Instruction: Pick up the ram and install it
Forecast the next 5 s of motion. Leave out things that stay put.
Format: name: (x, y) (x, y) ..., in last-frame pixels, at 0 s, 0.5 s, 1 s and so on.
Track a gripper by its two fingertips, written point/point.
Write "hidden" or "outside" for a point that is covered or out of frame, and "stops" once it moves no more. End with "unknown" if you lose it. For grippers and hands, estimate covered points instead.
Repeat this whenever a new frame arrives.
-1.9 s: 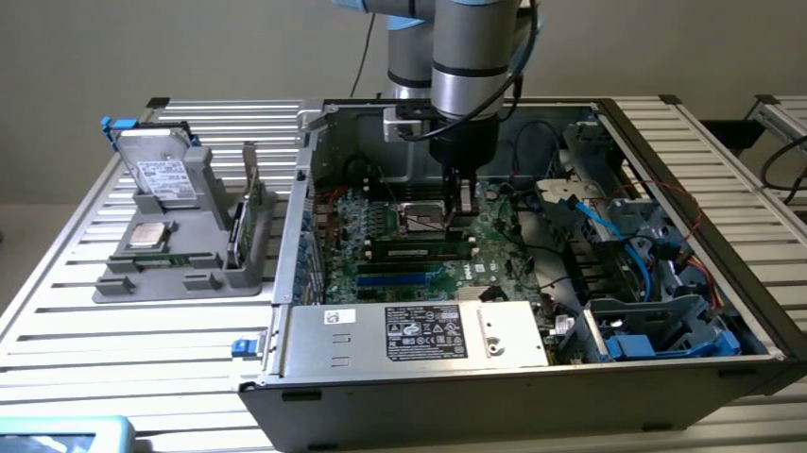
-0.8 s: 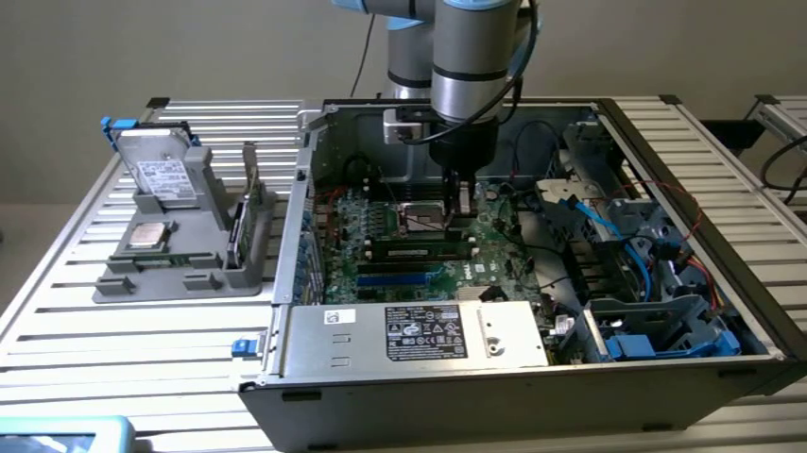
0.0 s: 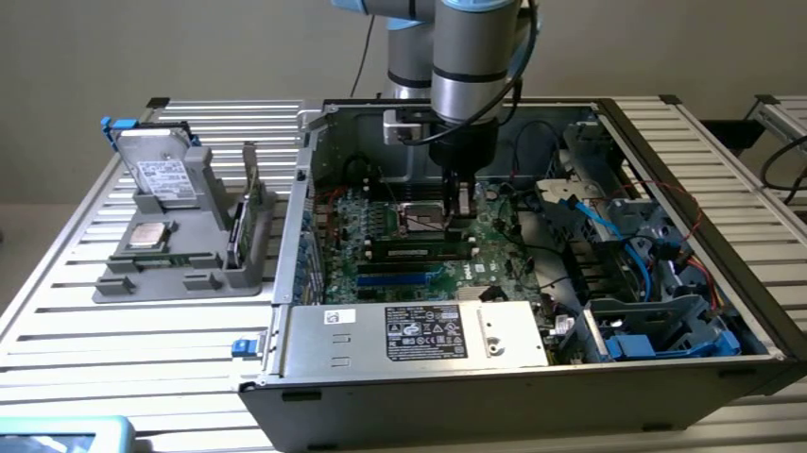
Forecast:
gripper: (452, 240)/(452, 240) (452, 240)/(452, 241) (452, 241)/(452, 242) (452, 242)/(452, 242) (452, 242)/(452, 243) (452, 243)/(452, 243) (452, 244)/(452, 244) (450, 237)/(450, 237) (438, 236)/(438, 236) (424, 236)/(424, 237) (410, 239)/(411, 239)

